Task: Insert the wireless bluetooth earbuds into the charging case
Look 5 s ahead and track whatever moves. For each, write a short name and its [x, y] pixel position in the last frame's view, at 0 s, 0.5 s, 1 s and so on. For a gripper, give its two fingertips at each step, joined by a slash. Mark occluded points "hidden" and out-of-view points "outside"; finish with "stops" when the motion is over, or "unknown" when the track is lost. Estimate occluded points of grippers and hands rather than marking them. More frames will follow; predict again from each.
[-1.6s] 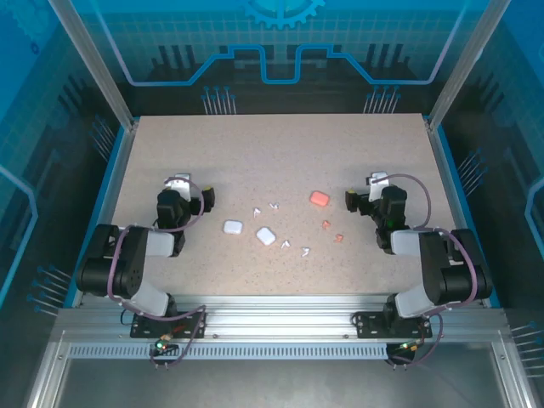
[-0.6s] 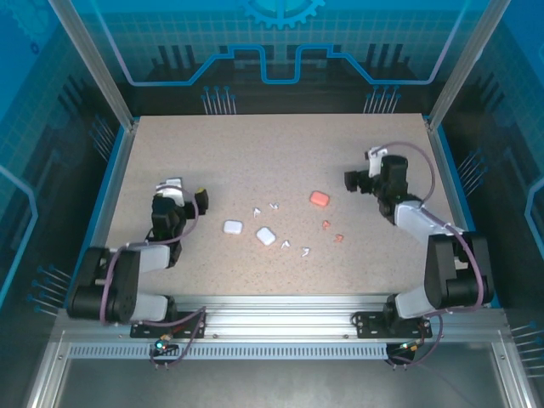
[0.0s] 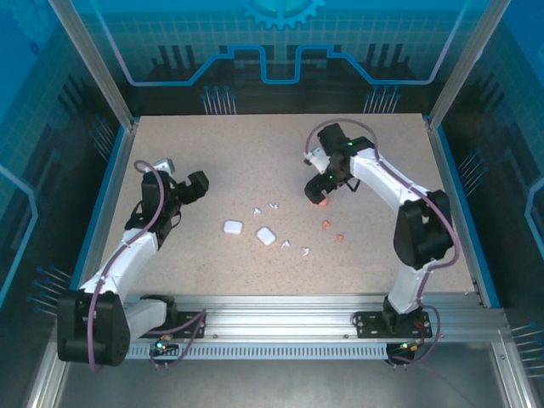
pink charging case: [320, 199] [320, 199] [320, 199] [320, 199] [318, 197] [312, 190] [305, 185] [296, 187] [294, 184] [294, 183] [291, 180]
robot's left gripper: [175, 188]/[200, 177] [180, 196]/[205, 185] [180, 197]/[205, 186] [180, 197]/[205, 186] [181, 195]/[206, 184] [192, 184]/[213, 175] [250, 178]/[263, 176] [282, 181]/[292, 180] [294, 184]/[300, 184] [295, 186]/[299, 186] [285, 172]/[288, 174]
robot's right gripper: [314, 197]/[336, 179] [316, 215]/[329, 197] [316, 213]/[326, 197] [315, 211]/[323, 198] [316, 210]/[322, 200] [315, 199]/[321, 188] [303, 192]/[309, 178] [294, 196]/[300, 181] [293, 192]/[299, 177] [292, 196]/[300, 175] [302, 208]/[316, 175]

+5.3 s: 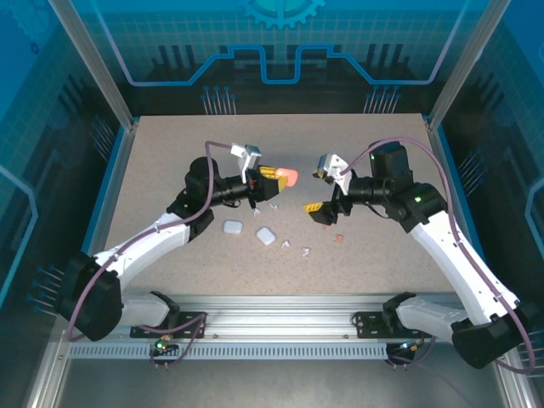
pink charging case: [286, 177] [287, 179] [288, 182] [288, 184] stops
robot's left gripper: [284, 176]/[286, 180] [285, 177]/[287, 184] [286, 180]/[287, 187] [287, 182]/[287, 189] [286, 182]/[288, 196] [286, 186]/[287, 193] [285, 190]/[286, 197] stops
robot's right gripper: [305, 207]/[314, 177] [298, 201]/[300, 178] [296, 196]/[296, 180] [294, 190]/[294, 184] [294, 192]/[294, 186] [294, 197]/[295, 182] [295, 204]/[300, 172] [288, 195]/[294, 166] [289, 189]/[295, 161] [289, 183]/[297, 155] [292, 182]/[300, 154]

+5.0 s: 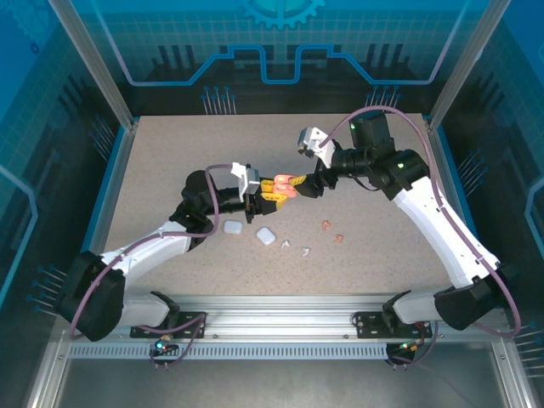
robot's left gripper: [285, 191]/[286, 197] [284, 191]/[285, 197] [280, 190]/[282, 196] [275, 192]/[277, 199] stops
robot's right gripper: [292, 182]/[300, 154] [300, 181]/[311, 154] [319, 202]/[339, 191] [323, 230]/[340, 228] [320, 225]/[334, 224] [322, 227]/[332, 226] [323, 226]/[331, 226] [321, 226]/[331, 226] [319, 224]/[330, 224] stops

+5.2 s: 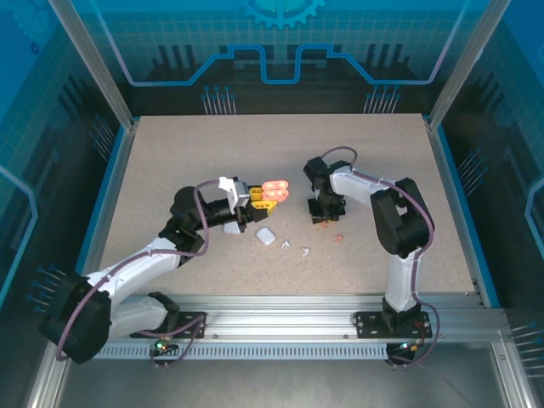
pink charging case: [275, 190] [277, 188] [278, 185] [289, 178] [284, 172] [277, 171] [274, 173] stops
pink earbud: [324, 224] hidden hidden [309, 219] [321, 258] [325, 269] [325, 269] [325, 269] hidden [324, 270] [322, 271]
robot's left gripper: [274, 196]/[276, 202] [274, 195]/[276, 202] [276, 192]/[278, 197] [288, 184]/[292, 189] [284, 178]/[288, 183] [277, 178]/[281, 184] [272, 180]/[277, 186] stops
robot's right gripper: [319, 223]/[326, 222] [316, 221]/[323, 220] [315, 187]/[322, 187] [317, 156]/[325, 154] [318, 168]/[330, 167] [324, 213]/[338, 212] [311, 272]/[329, 266] [311, 279]/[327, 274] [312, 279]/[326, 275] [317, 270]/[327, 267] [315, 270]/[324, 268]

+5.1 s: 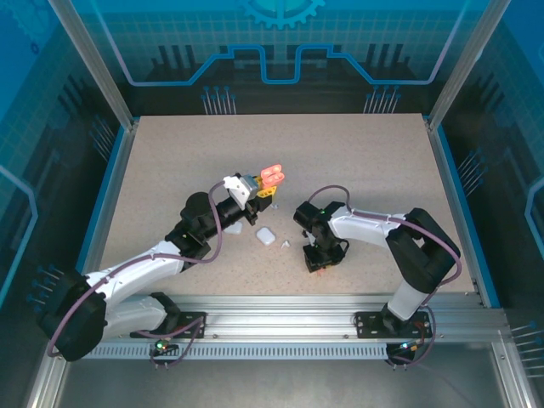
robot's right gripper: [315, 271]/[325, 268] [316, 271]/[324, 268] [316, 272]/[325, 270] [317, 273]/[325, 271] [315, 273]/[326, 270] [322, 277]/[333, 273] [323, 280]/[333, 277] [316, 273]/[325, 270] [318, 272]/[326, 269] [317, 273]/[324, 271] [315, 273]/[321, 271]

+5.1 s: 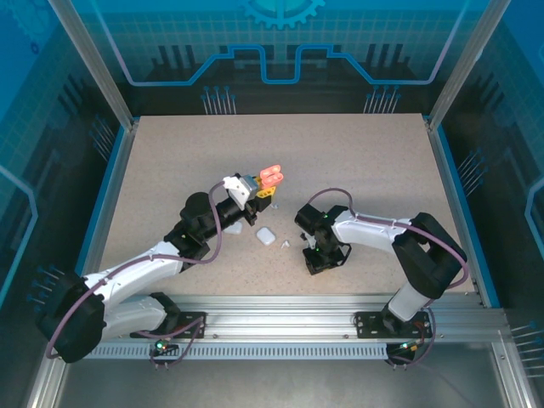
pink charging case: [271, 176] [271, 176] [275, 179] [280, 182] [286, 184] [291, 186] stops
pink earbud: hidden hidden [325, 212] [312, 204] [300, 196] [289, 189] [287, 189] stops
robot's left gripper: [269, 182]/[274, 188] [269, 183]/[274, 188] [273, 186]/[277, 191] [286, 193]/[288, 199] [291, 193]/[293, 199] stops
robot's right gripper: [316, 272]/[321, 271] [322, 263]/[325, 262] [323, 217]/[327, 214] [305, 176]/[309, 171] [294, 182]/[296, 176] [291, 186]/[293, 180] [287, 187]/[289, 181] [286, 189]/[288, 183] [287, 191]/[289, 185] stops

